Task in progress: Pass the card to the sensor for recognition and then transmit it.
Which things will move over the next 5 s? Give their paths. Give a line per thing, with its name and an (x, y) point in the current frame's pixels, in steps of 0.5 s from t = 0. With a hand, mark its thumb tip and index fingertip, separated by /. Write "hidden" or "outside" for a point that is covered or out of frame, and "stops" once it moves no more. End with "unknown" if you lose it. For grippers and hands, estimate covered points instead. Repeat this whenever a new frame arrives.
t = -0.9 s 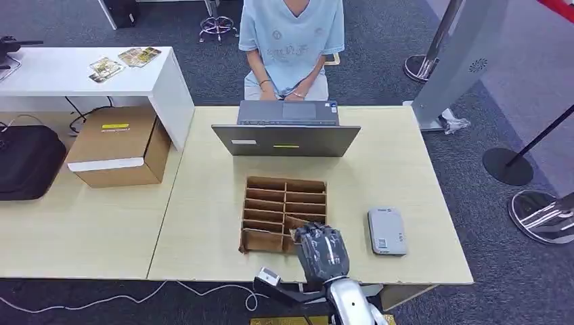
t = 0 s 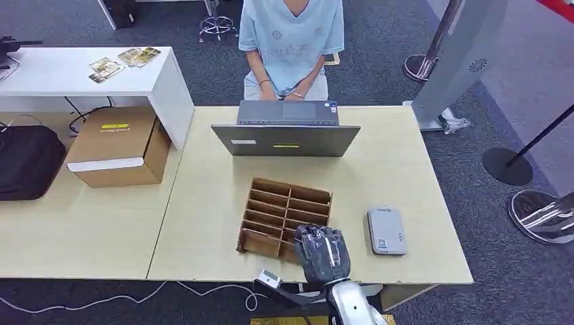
yellow printed card: hidden hidden (297, 214) (305, 195) (306, 153) (308, 115) hidden (307, 79) (308, 73) (310, 73) (269, 45)
robot hand: (299, 244)/(300, 233) (299, 236)/(300, 225) (297, 226)/(296, 217) (304, 213)/(302, 204) (305, 171)/(303, 161) (306, 123)/(305, 111) (304, 105)/(300, 95) (309, 86)/(304, 76) (309, 79)/(302, 61) (316, 79)/(307, 37) (328, 74)/(324, 12)
human hand on the left: (274, 96)/(272, 103) (274, 96)/(272, 103) (274, 96)/(272, 103) (274, 96)/(272, 103) (273, 96)/(269, 103) (281, 76)/(279, 91) (289, 49)/(289, 67) (309, 70)/(304, 86) (306, 70)/(306, 85) (310, 69)/(307, 82) (271, 44)/(265, 52)

